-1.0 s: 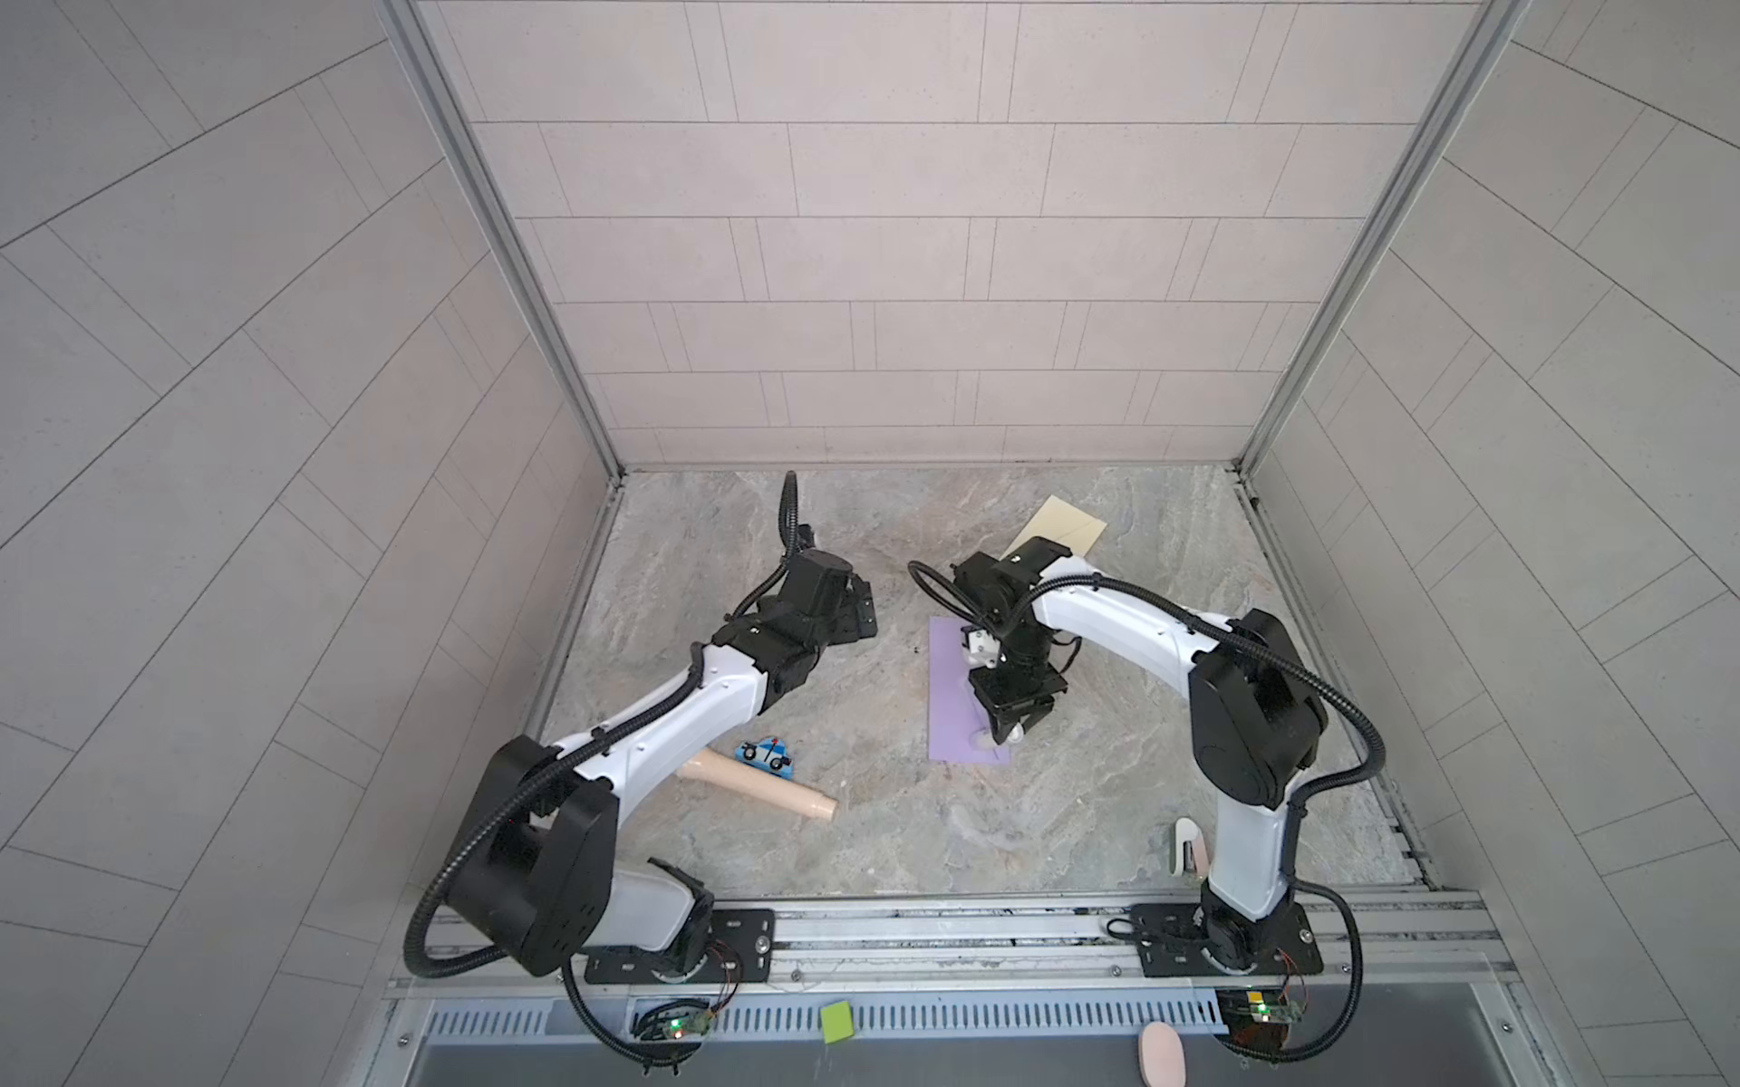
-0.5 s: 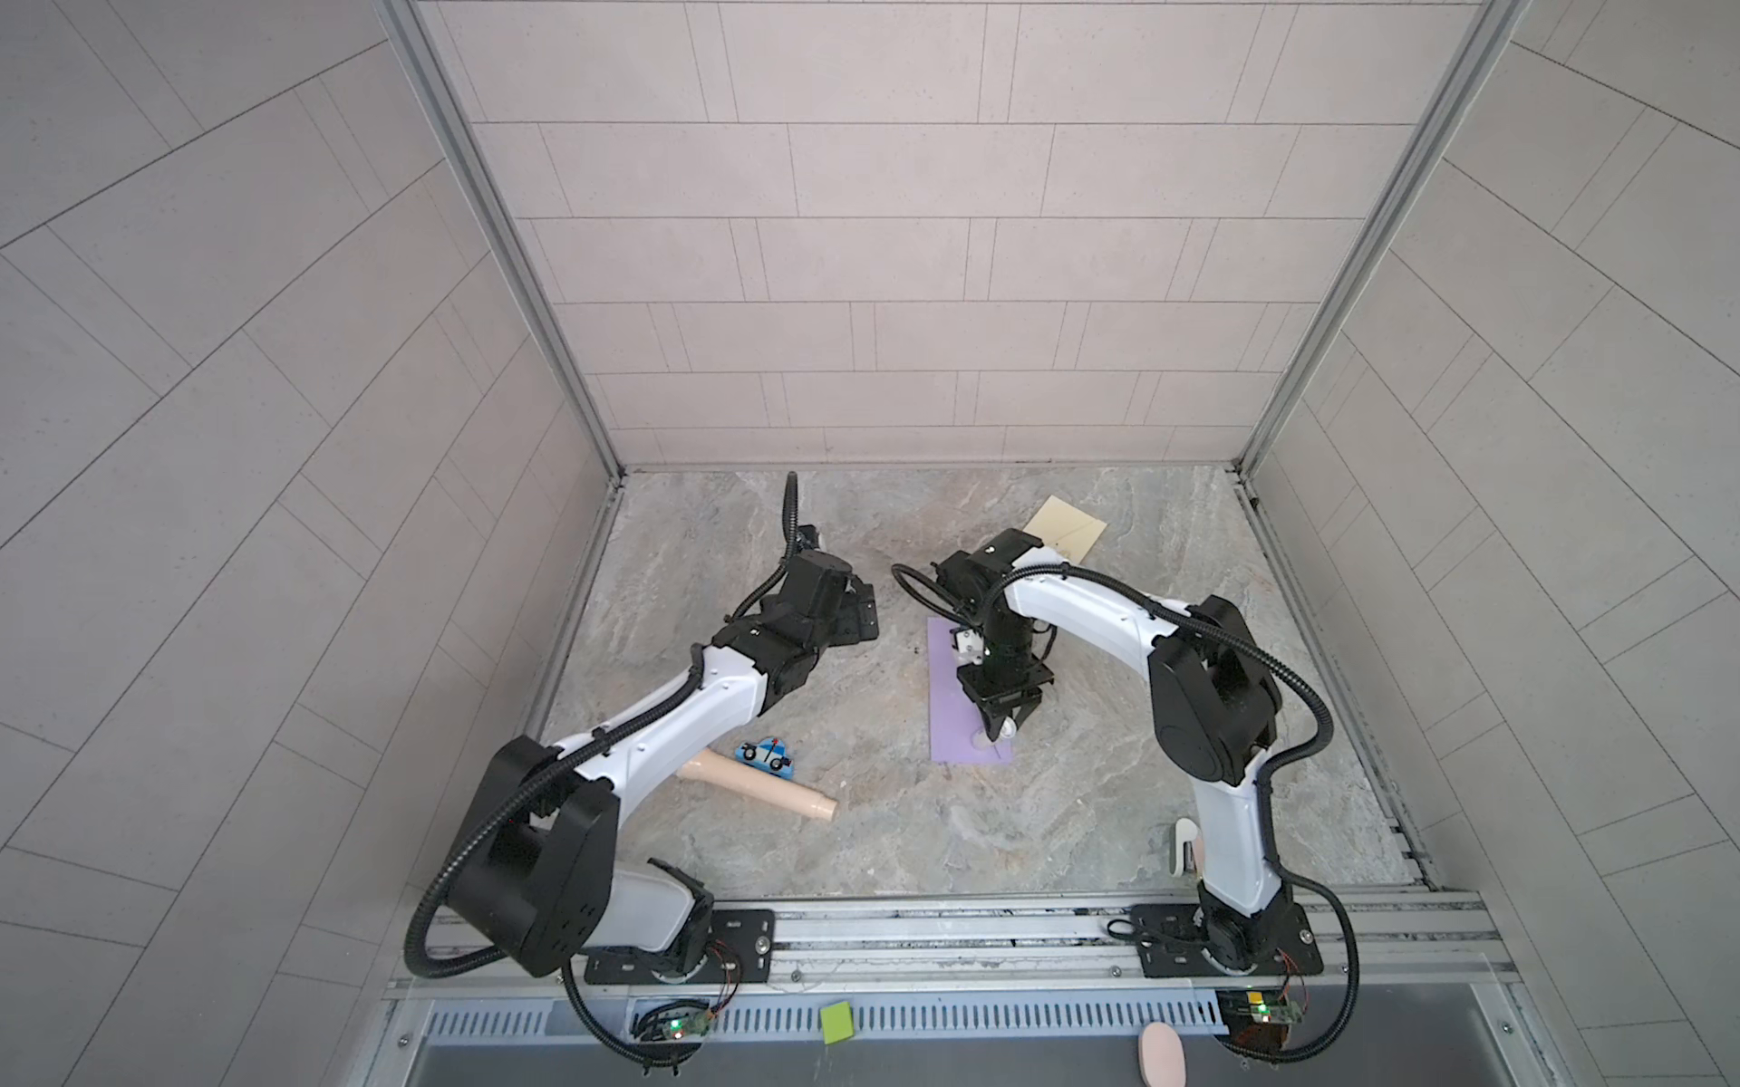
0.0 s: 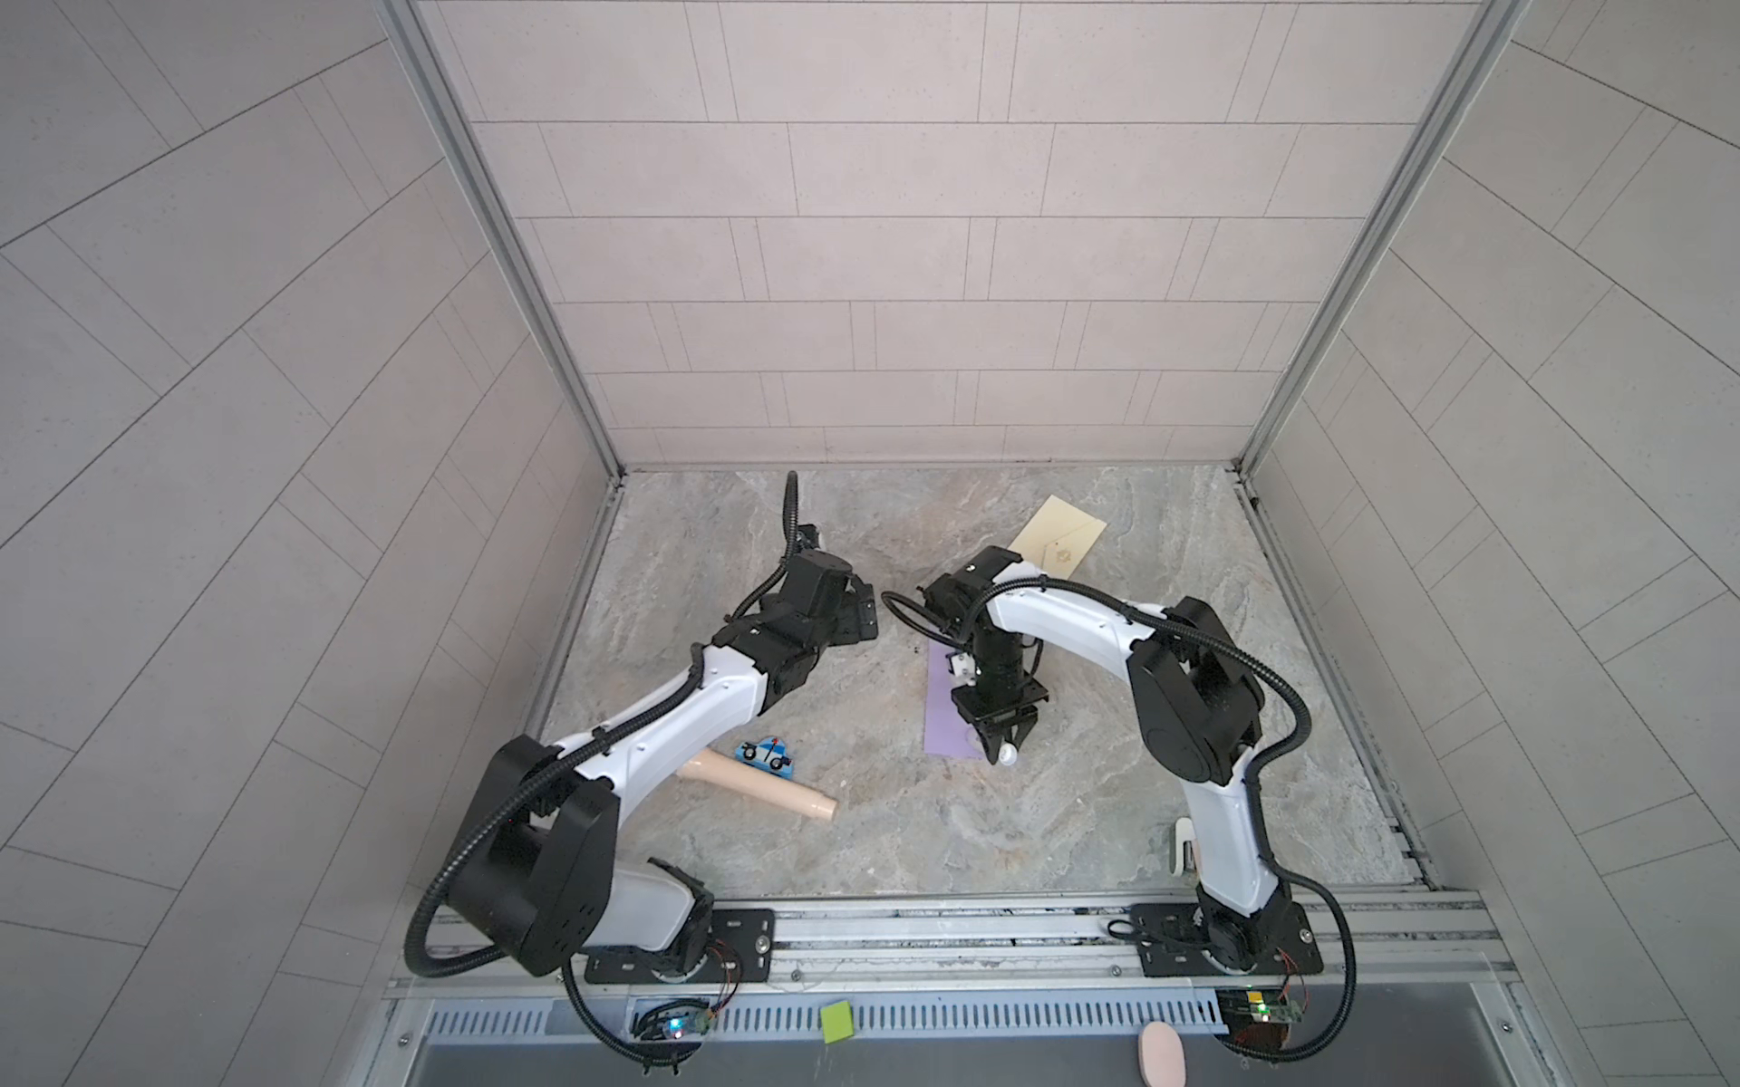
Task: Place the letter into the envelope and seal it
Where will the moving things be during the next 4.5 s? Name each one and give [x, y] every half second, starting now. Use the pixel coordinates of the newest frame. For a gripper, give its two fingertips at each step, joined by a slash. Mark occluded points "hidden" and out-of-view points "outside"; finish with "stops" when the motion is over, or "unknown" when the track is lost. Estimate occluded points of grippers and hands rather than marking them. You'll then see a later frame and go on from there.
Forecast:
white glue stick: [1006, 742] [962, 671] stops
left gripper: [859, 598]/[870, 630] [854, 601]/[865, 633] [851, 598]/[862, 630] [836, 598]/[850, 627] [763, 596]/[793, 610] [731, 619]/[767, 627] [691, 639]/[726, 642] stops
right gripper: [992, 758]/[1022, 742] [949, 682]/[979, 674] [954, 692]/[984, 684] [976, 687]/[1009, 681] [1098, 631]/[1133, 622] [1158, 654]/[1193, 646] stops

